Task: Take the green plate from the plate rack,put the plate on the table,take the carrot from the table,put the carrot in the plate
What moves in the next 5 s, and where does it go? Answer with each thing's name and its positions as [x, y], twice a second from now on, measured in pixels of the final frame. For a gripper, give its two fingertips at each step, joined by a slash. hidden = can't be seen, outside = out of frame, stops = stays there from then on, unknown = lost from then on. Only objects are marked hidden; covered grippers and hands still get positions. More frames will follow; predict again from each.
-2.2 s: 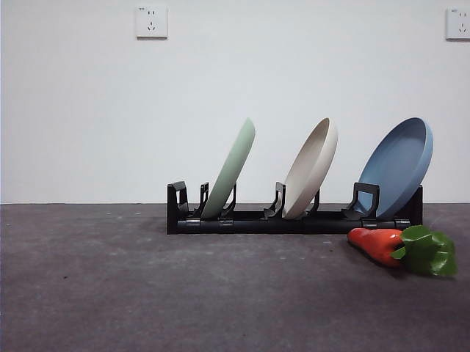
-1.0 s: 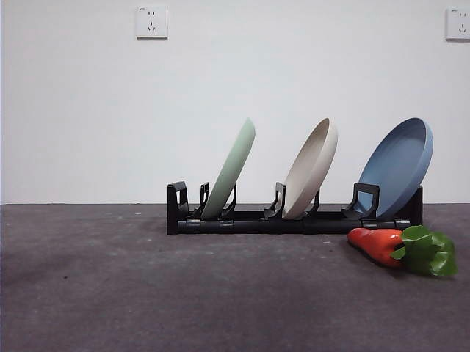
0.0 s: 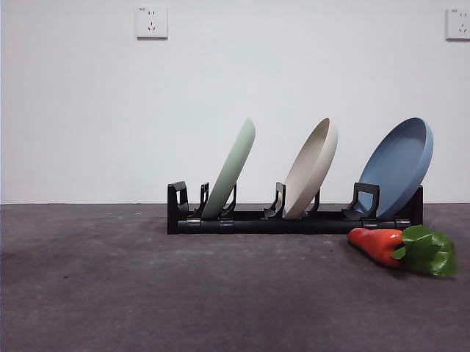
green plate: [228, 168] [228, 168] [228, 168] [229, 168] [231, 156] [217, 101] [183, 72] [198, 195] [207, 254] [209, 259] [209, 259]
left gripper: outside [174, 47]/[218, 13] [214, 115]/[259, 106] [232, 144]/[259, 143] [247, 138]/[252, 140] [234, 77]/[240, 79] [205, 43]/[212, 47] [213, 195]/[220, 205] [214, 270]/[228, 297] [258, 98]/[293, 102] outside
right gripper: outside outside outside outside outside outside outside outside outside [390, 102]/[454, 141] [367, 207]/[429, 212]

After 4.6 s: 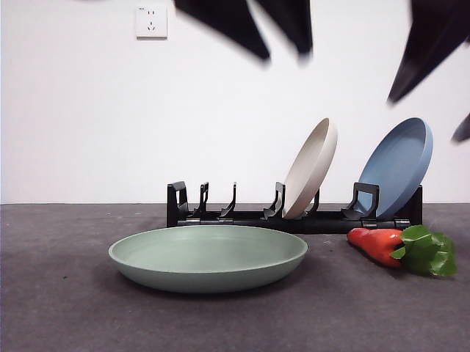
carrot with green leaves: [402, 250] [402, 250] [400, 249] [331, 177] [245, 234] [229, 250] stops
right gripper: [390, 102]/[454, 141] [364, 224]/[425, 223] [371, 251]/[405, 241] [305, 172]/[336, 167] [218, 235]/[251, 229] [188, 243]/[251, 243] [263, 85]/[340, 127] outside outside outside outside

